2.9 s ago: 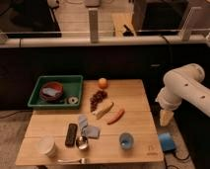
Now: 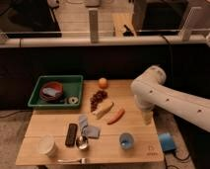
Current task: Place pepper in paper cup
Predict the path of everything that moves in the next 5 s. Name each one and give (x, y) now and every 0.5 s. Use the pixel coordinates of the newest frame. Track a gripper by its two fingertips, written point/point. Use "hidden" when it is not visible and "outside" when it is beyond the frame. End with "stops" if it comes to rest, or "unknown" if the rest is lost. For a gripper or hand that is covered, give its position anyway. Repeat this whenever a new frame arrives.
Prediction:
robot gripper: (148, 125)/(146, 117) (143, 124)/(140, 116) (138, 123)/(134, 114) (133, 122)/(129, 113) (128, 121)/(123, 111) (126, 123)/(120, 112) (125, 124)/(118, 113) (123, 126)/(117, 114) (122, 127)/(115, 115) (120, 129)/(113, 116) (119, 130)/(111, 117)

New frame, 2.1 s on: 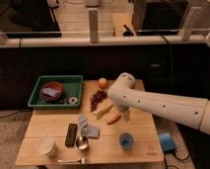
robot gripper: (127, 121)/(122, 111) (126, 123)/(120, 112) (124, 124)/(118, 113) (123, 126)/(116, 114) (122, 128)/(114, 115) (120, 129)/(113, 116) (119, 131)/(111, 117) (117, 132)/(109, 118) (116, 134)/(107, 119) (115, 135)/(106, 120) (115, 136)/(105, 120)

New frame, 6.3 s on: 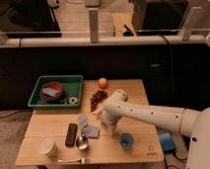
robot gripper: (113, 136)/(103, 122) (113, 134)/(104, 122) (113, 133)/(105, 122) (113, 131)/(106, 122) (113, 130)/(107, 122) (113, 128)/(108, 122) (113, 127)/(109, 122) (113, 126)/(110, 122) (114, 126)/(110, 121) (116, 129)/(108, 119) (118, 130)/(107, 118)

